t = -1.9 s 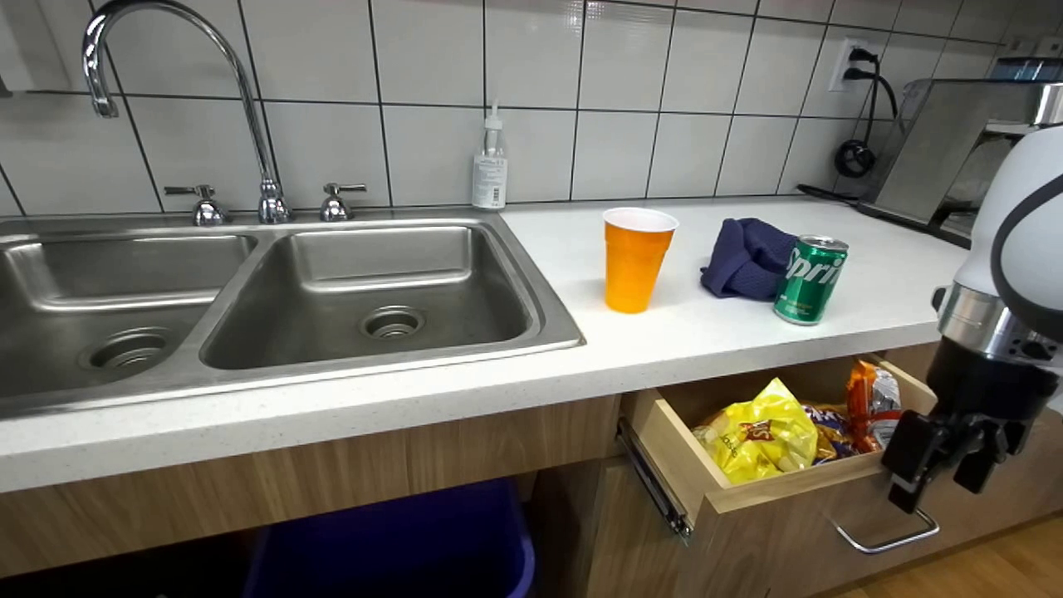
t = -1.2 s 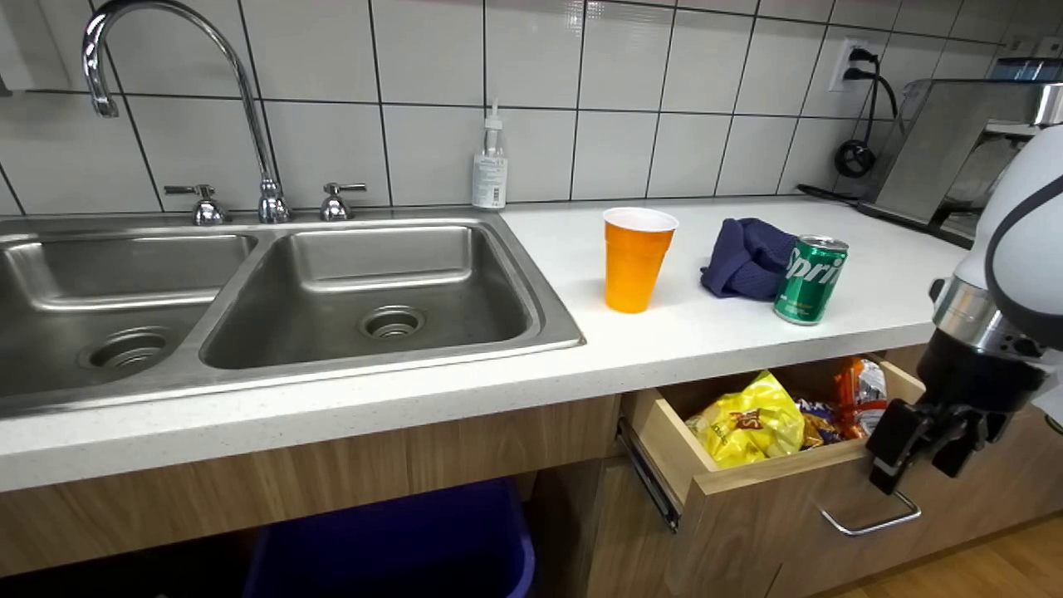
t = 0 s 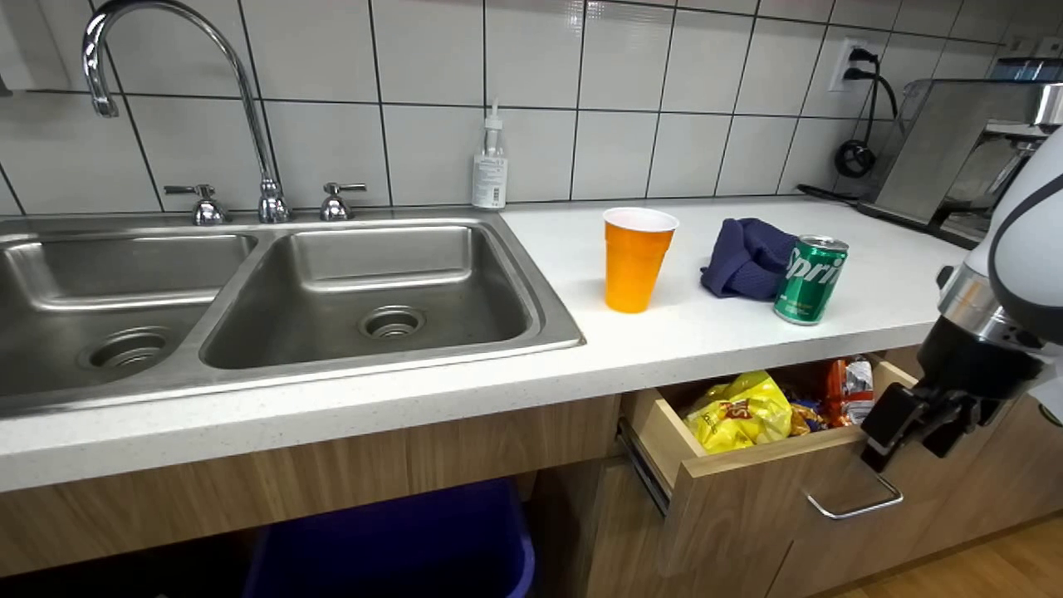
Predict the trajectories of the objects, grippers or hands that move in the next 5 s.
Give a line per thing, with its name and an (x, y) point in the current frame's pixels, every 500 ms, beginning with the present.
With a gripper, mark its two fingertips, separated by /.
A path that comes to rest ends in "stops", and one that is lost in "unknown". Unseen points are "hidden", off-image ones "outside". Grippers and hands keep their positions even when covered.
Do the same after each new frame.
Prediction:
wooden snack drawer with metal handle: (779, 465) (779, 465) (776, 457) (770, 441) (765, 432) (762, 426) (760, 423) stops
gripper: (927, 450)/(874, 467) (927, 450)/(874, 467) (918, 440)/(865, 455) (892, 409)/(838, 418) (879, 396)/(826, 405) (869, 387)/(816, 395) (860, 380)/(808, 387) (854, 372)/(803, 379) (850, 372)/(799, 376) (862, 391)/(811, 396) (899, 394)/(846, 404)

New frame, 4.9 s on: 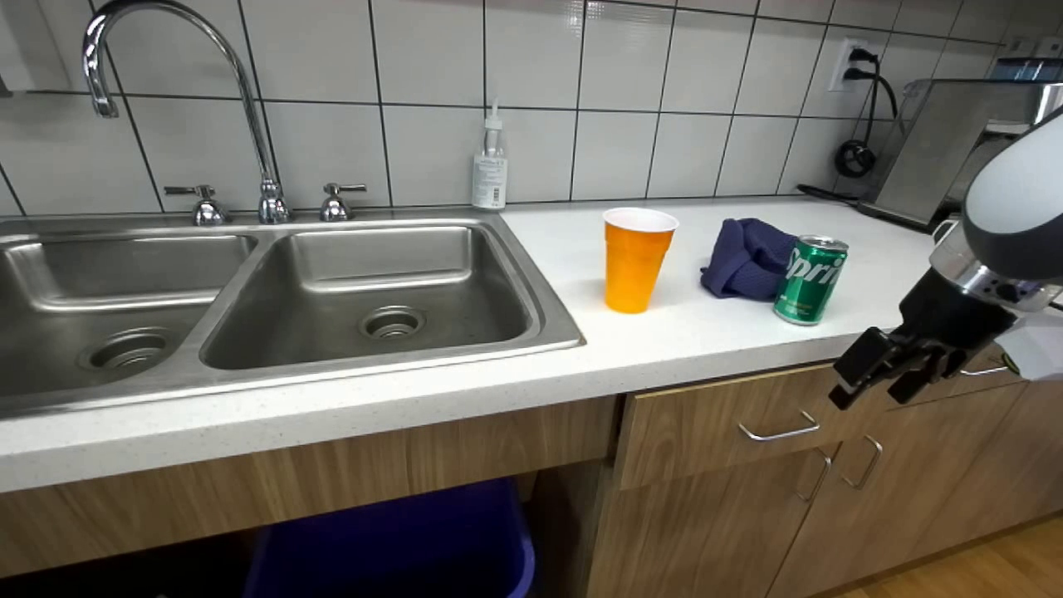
gripper: (890, 397)/(838, 405) (909, 367)/(853, 377) (925, 333)/(860, 335) (933, 327)/(859, 319) (942, 341)/(863, 331) (907, 356)/(833, 348) (885, 365)/(815, 363) (909, 354)/(843, 364) (935, 327)/(862, 332) (961, 336)/(884, 339) (992, 340)/(911, 344)

